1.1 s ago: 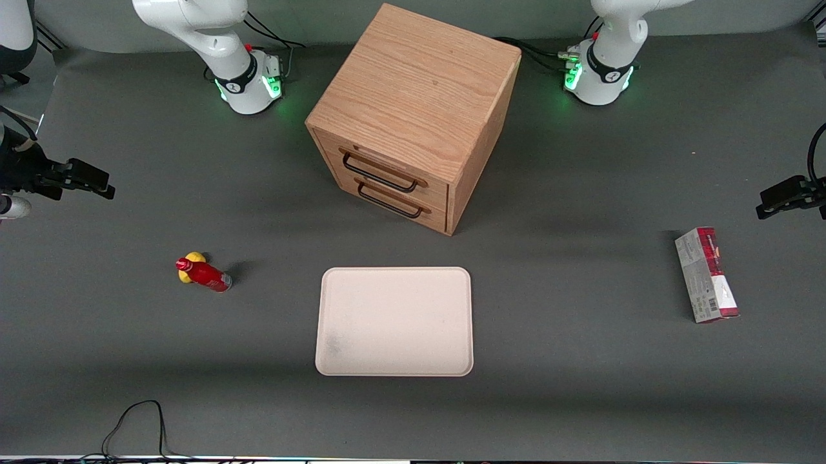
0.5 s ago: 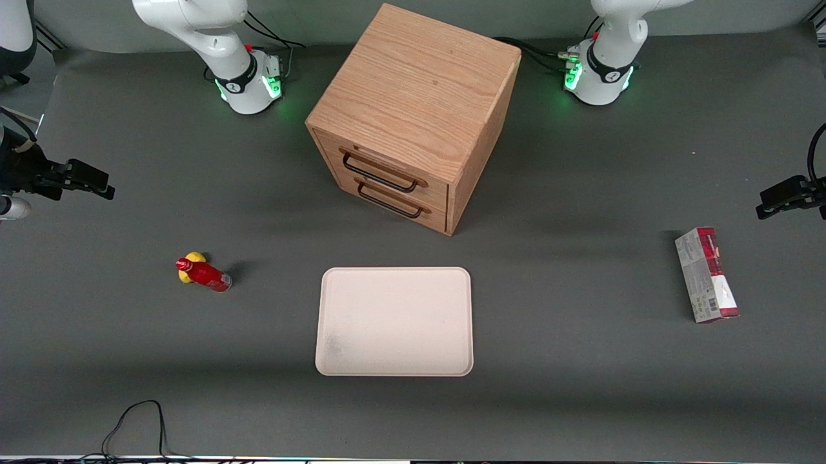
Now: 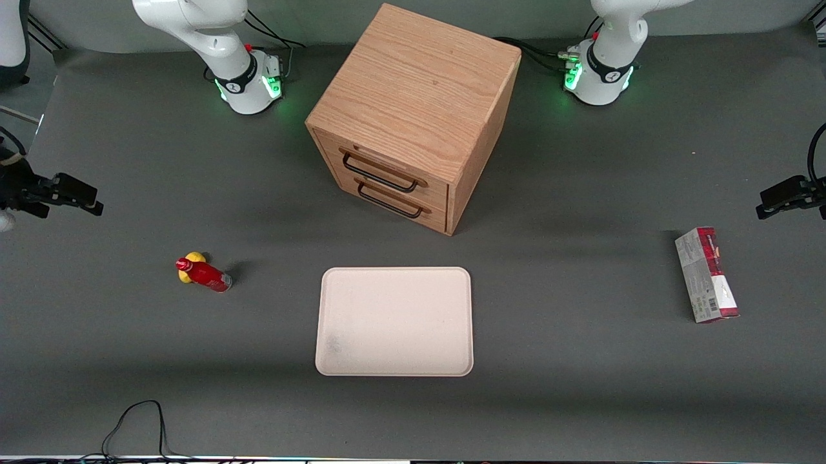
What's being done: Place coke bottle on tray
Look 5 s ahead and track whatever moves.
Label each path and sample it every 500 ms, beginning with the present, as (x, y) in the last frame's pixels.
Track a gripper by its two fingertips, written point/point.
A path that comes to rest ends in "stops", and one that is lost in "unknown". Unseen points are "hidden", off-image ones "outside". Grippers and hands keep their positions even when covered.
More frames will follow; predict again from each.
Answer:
red coke bottle: (206, 275) (206, 275) (206, 275) (206, 275) (206, 275) (206, 275) (206, 274) (190, 273) (185, 272) (196, 274) (207, 275)
gripper: (51, 214)/(101, 212) (77, 235)/(125, 230) (133, 261)/(174, 256) (167, 268)/(204, 264) (170, 267)/(207, 262) (171, 270)/(208, 263) (182, 270)/(202, 267) (182, 271)/(194, 269) (130, 259)/(144, 256) (66, 221)/(83, 218) (133, 268)/(150, 263)

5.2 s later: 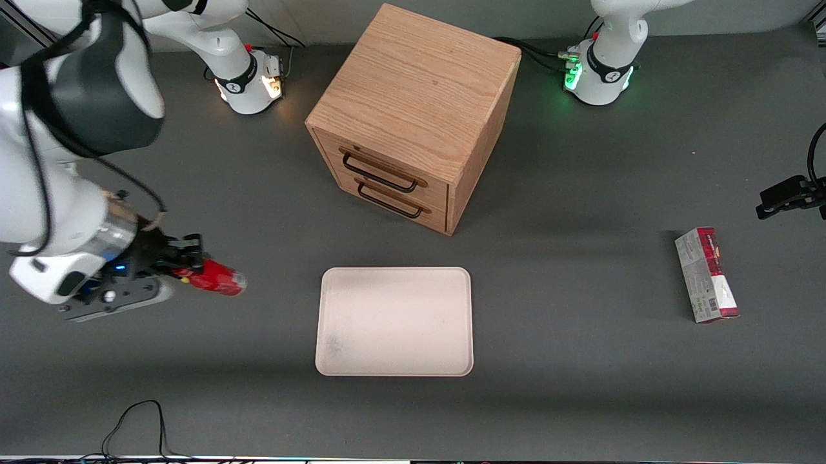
red coke bottle: (212, 276) (256, 293) (301, 309) (325, 328) (329, 333) stops
gripper: (183, 273)/(200, 269) (243, 269)/(261, 264) (286, 304)/(302, 299) (311, 326)/(324, 322) (318, 333)/(331, 329) (307, 338)/(340, 328) (272, 307)/(317, 296) (203, 259)/(255, 251) (102, 228)/(153, 225) (62, 206)/(112, 204) (49, 205)/(100, 205)

